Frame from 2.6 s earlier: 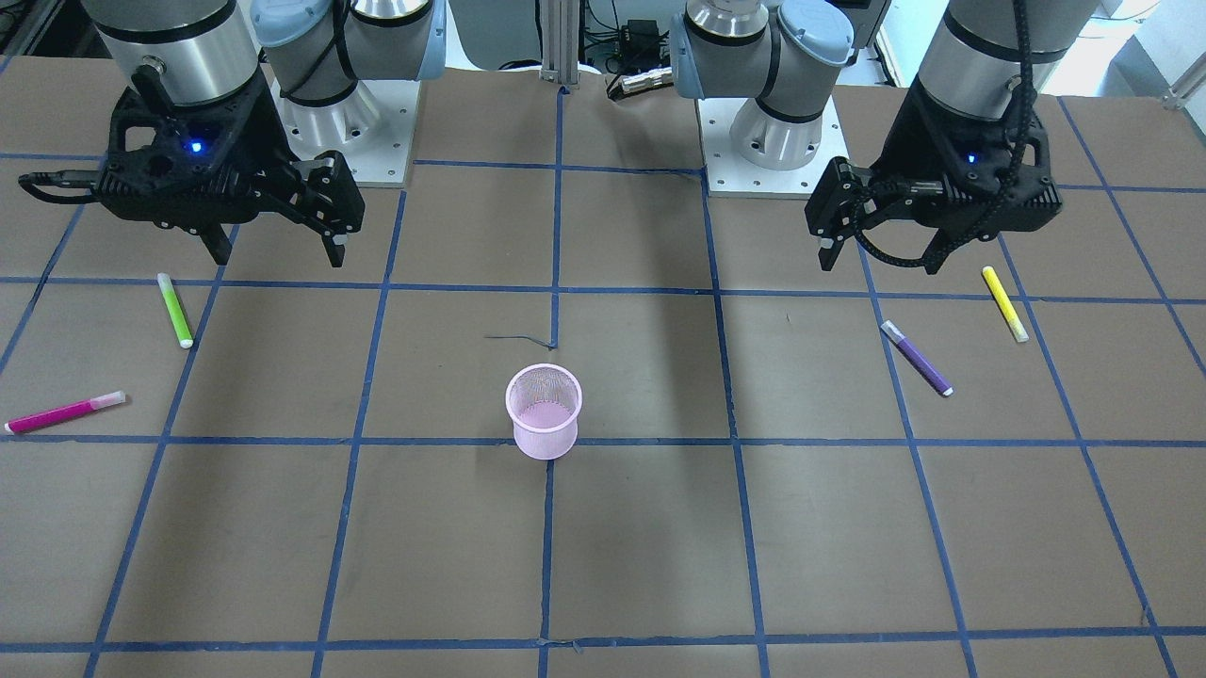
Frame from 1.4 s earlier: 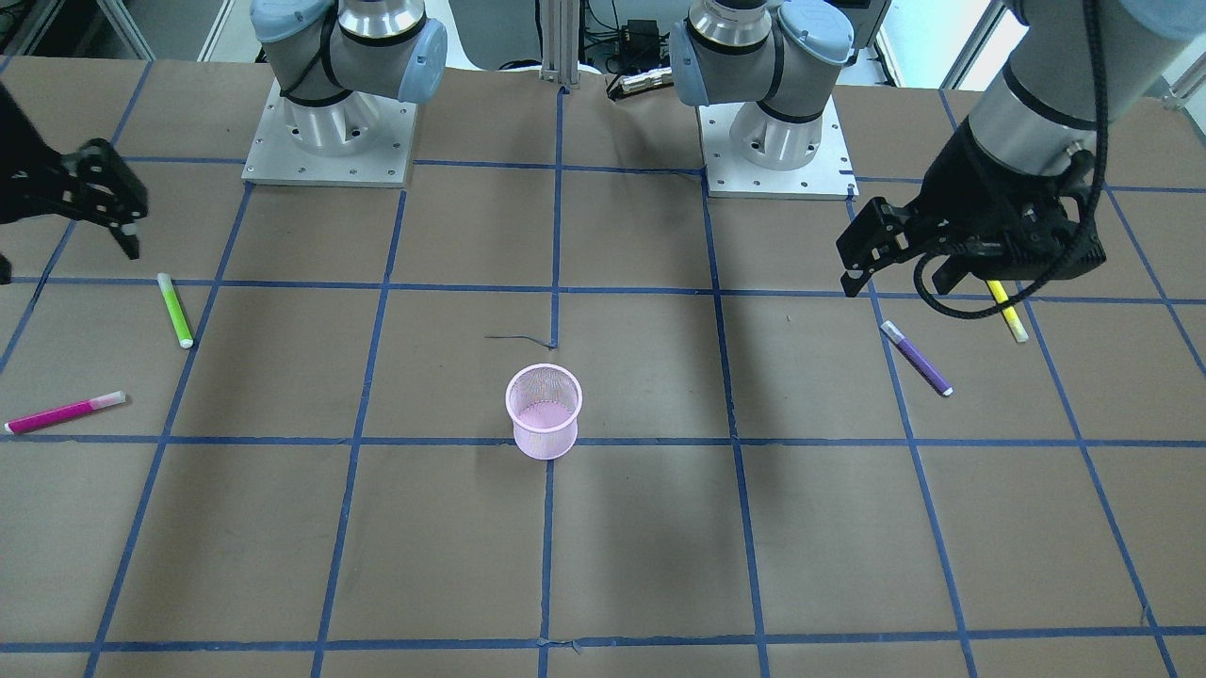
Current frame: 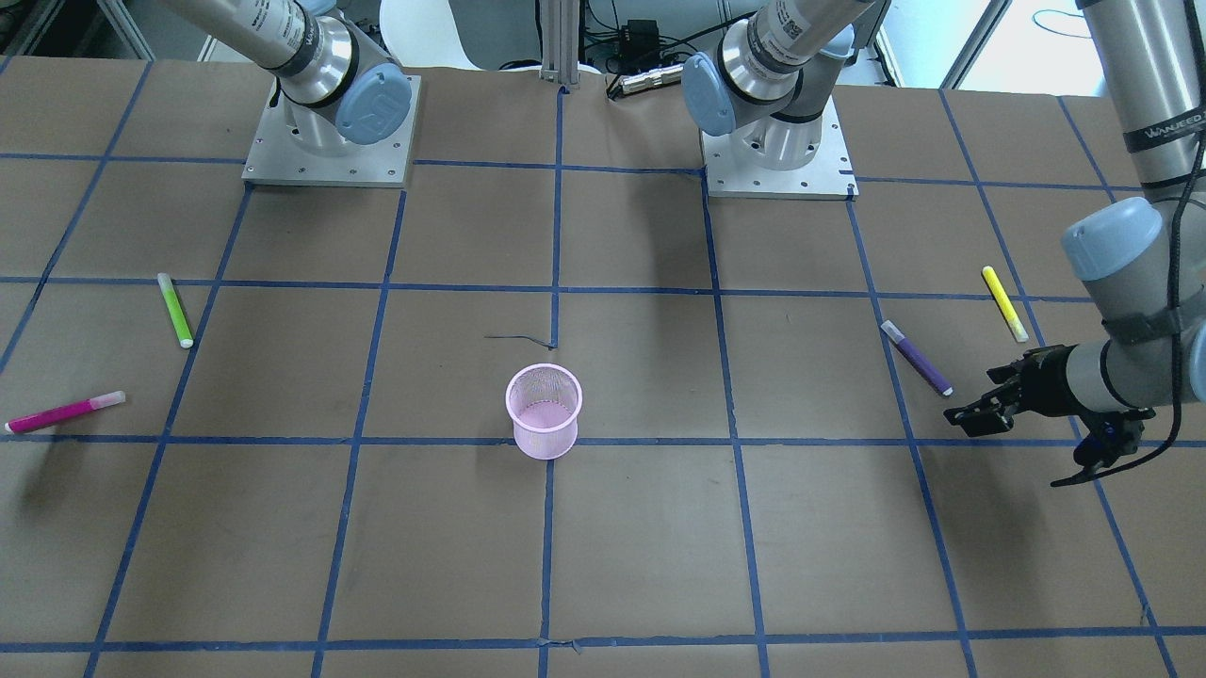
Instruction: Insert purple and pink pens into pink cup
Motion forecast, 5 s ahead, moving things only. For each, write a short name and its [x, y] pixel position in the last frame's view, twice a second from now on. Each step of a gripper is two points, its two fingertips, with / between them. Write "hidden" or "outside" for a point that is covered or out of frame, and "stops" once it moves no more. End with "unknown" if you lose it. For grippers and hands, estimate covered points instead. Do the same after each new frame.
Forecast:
pink pen: [66, 412] [66, 412] [65, 415] [63, 418] [72, 418] [128, 405] [184, 393] [273, 388] [400, 393] [480, 390] [509, 389]
purple pen: [916, 358] [916, 358] [916, 358] [916, 358] [917, 358] [926, 360] [934, 362] [940, 362] stops
robot's left gripper: [987, 381]/[947, 418] [962, 364]/[923, 400] [953, 363]/[917, 395] [948, 366]/[924, 388] [945, 365]/[921, 387] [936, 373]/[926, 381] [944, 376]/[937, 382] [964, 380]/[957, 386] stops
robot's right gripper: outside [28, 392]/[5, 450] [34, 392]/[17, 449] [36, 408]/[27, 439] [35, 416]/[32, 430] [17, 399]/[12, 413] [83, 372]/[78, 388] [235, 367]/[228, 384] [376, 368]/[368, 383] [459, 360]/[452, 373] [493, 364]/[487, 377]

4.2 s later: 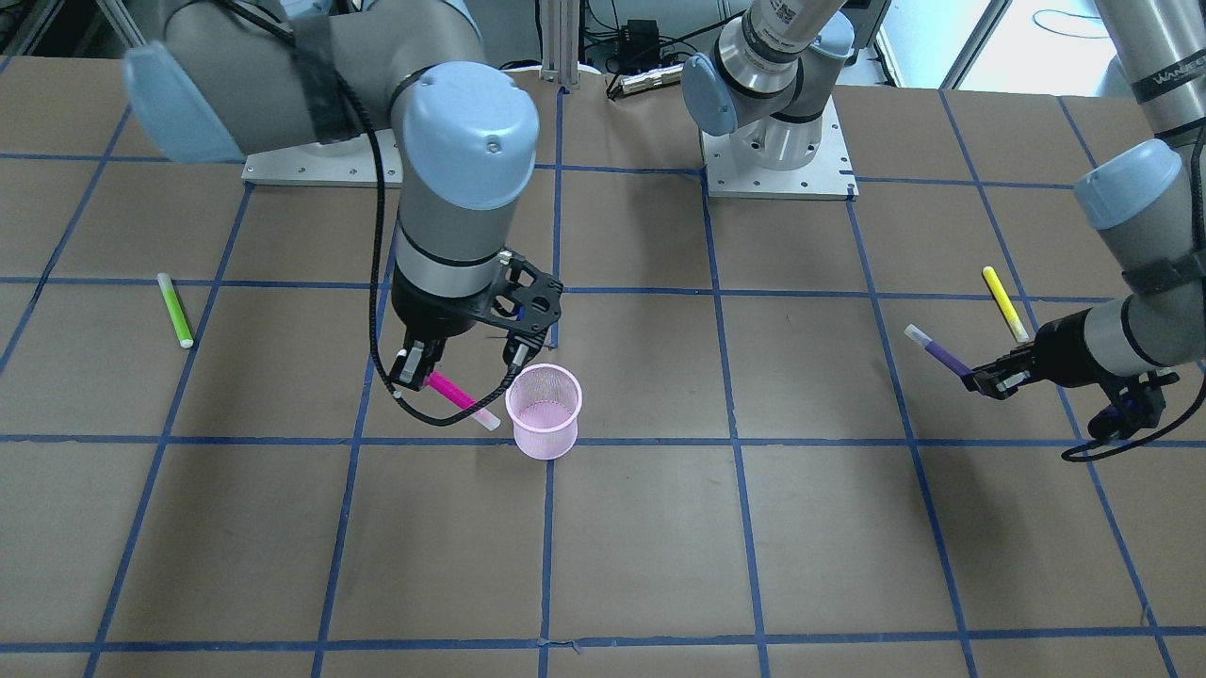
pink pen: [458, 395] [498, 385] [516, 393] [533, 402] stops
purple pen: [946, 358] [946, 358] [945, 361] [944, 364] [880, 382] [746, 407] [665, 413] [625, 404] [589, 396] [580, 396] [571, 397]
robot's left gripper: [971, 378]/[963, 384] [972, 377]/[963, 383] [970, 378]/[961, 384] [965, 381]/[956, 386] [942, 398]/[932, 403] [800, 433]/[787, 437] [650, 411]/[637, 415] [614, 397]/[602, 402] [611, 401]/[599, 406] [594, 403]/[582, 408] [586, 401]/[573, 405]
robot's right gripper: [423, 364]/[416, 378] [480, 360]/[474, 373] [497, 369]/[492, 384] [495, 350]/[471, 403] [354, 310]/[274, 369] [323, 270]/[212, 286] [331, 286]/[225, 281] [328, 278]/[224, 270] [320, 271]/[215, 262] [306, 266]/[203, 256] [308, 264]/[207, 254]

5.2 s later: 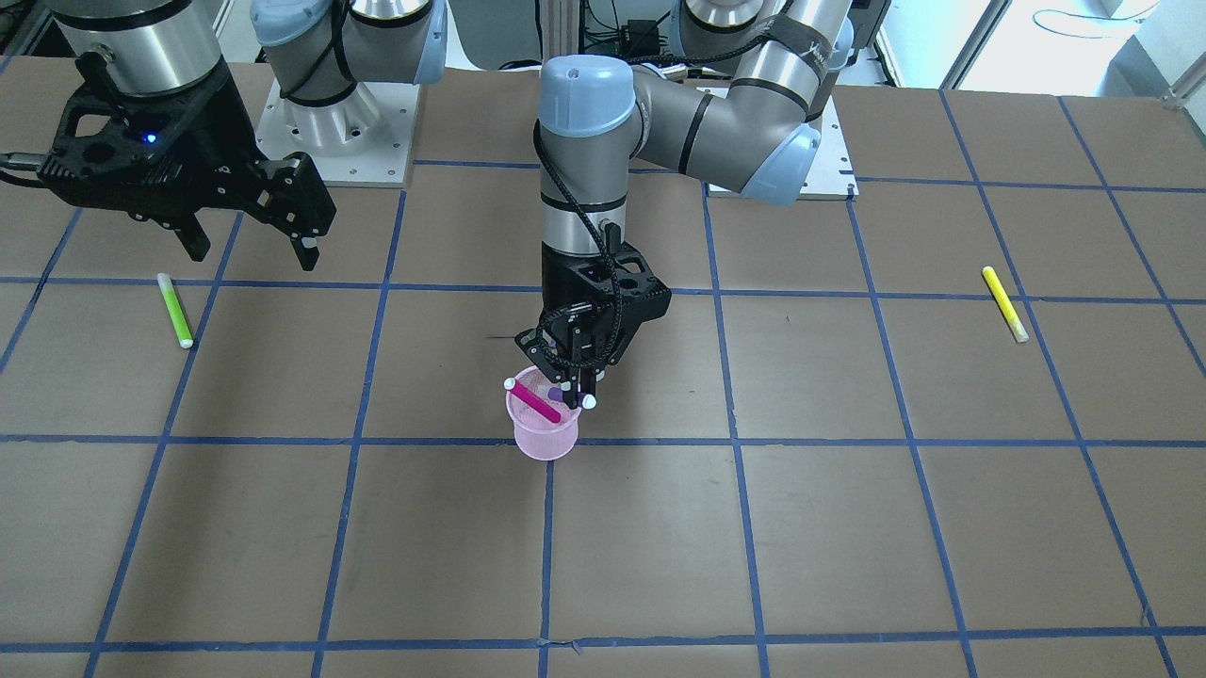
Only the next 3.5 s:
robot's left gripper: [584, 400]/[571, 404] [579, 395]/[566, 400] [580, 394]/[565, 399] [611, 386]/[559, 403] [727, 386]/[656, 405] [869, 287]/[781, 292] [880, 233]/[788, 223] [886, 241]/[794, 229]

